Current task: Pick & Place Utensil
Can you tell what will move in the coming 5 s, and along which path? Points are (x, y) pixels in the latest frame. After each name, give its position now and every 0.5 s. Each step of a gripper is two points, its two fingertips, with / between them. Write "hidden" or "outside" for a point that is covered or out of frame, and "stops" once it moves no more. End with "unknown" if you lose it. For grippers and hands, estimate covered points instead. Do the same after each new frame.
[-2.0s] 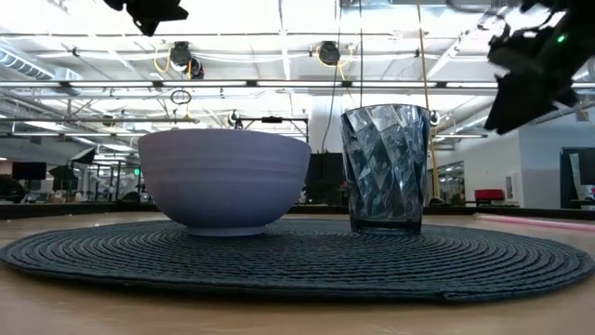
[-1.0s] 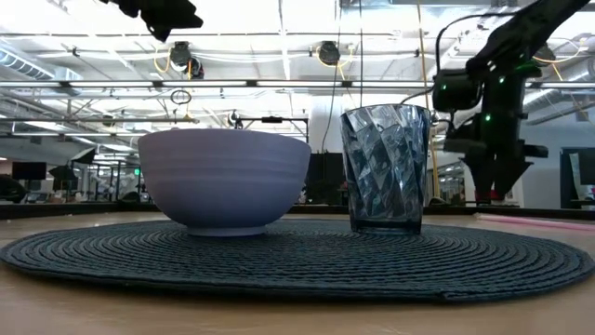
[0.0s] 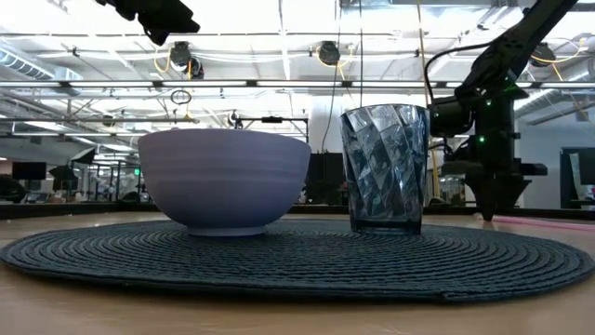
pink plastic utensil: (547, 223) (545, 223) (543, 221) (536, 220) (519, 213) (491, 201) (456, 172) (418, 131) (398, 92) (390, 66) (391, 42)
robot's right gripper: (498, 220)/(511, 218) (528, 237)/(534, 236) (527, 237)/(527, 237) (503, 228)/(503, 228) (451, 200)/(451, 200) (409, 173)/(409, 173) (388, 127)/(388, 127) (384, 70)/(384, 70) (382, 27)/(382, 27) outside outside

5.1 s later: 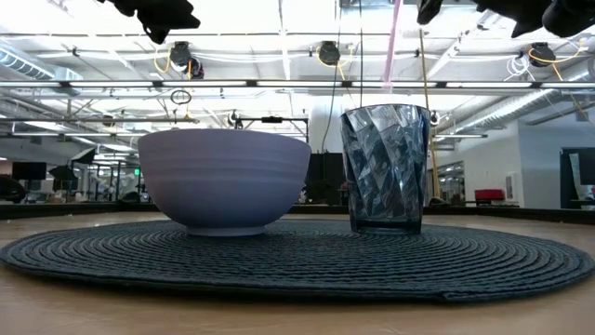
pink plastic utensil: (391, 36) (399, 32) (392, 51) (381, 77) (377, 85) (375, 86) (373, 90) (373, 100) (379, 110) (376, 132) (375, 133)
robot's right gripper: outside outside outside outside (352, 19)/(352, 19) (352, 30)/(352, 30) (353, 28)/(351, 33) (357, 22)/(349, 38) (364, 2)/(352, 26) (361, 34)/(355, 55) (365, 29)/(359, 49)

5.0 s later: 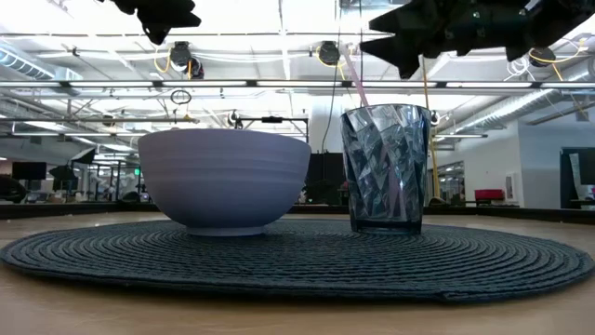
robot's left gripper: (199, 22)/(193, 9) (204, 11)/(199, 2) (185, 8)/outside (171, 24)/(166, 16) (174, 53)/(168, 45) (169, 77)/(163, 69) (169, 80)/(163, 73) (156, 71)/(150, 64) (149, 75)/(141, 68) (151, 79)/(145, 72) (151, 79)/(145, 72)
robot's right gripper: (365, 29)/(359, 49) (398, 32)/(394, 47) (425, 36)/(419, 49) (425, 51)/(419, 61) (443, 67)/(436, 77) (447, 87)/(440, 97) (452, 90)/(443, 101) (461, 86)/(451, 97) (472, 87)/(457, 99) (472, 92)/(457, 104) (472, 97)/(458, 110)

